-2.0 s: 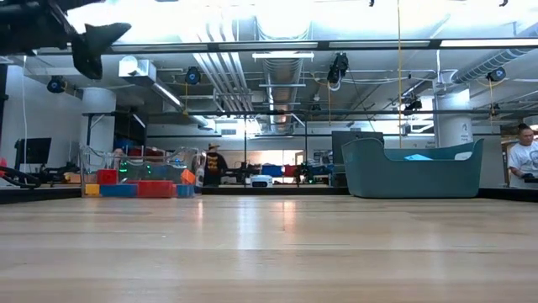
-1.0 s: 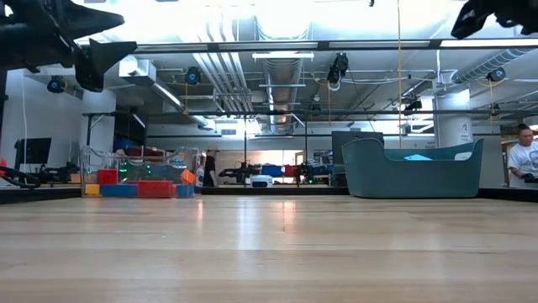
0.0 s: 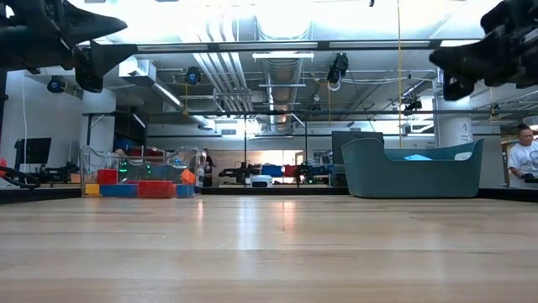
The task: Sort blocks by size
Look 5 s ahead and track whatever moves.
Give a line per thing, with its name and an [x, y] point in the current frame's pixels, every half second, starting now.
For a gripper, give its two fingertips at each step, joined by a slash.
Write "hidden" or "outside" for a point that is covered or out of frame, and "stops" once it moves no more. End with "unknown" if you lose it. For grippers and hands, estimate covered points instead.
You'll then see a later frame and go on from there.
left gripper: [128, 25]/[138, 49] [127, 23]/[137, 47] [125, 21]/[137, 45] [127, 36]/[139, 58] [129, 50]/[140, 70] [130, 50]/[141, 71] [133, 51]/[141, 72] [124, 58]/[140, 72] [101, 54]/[131, 65] stops

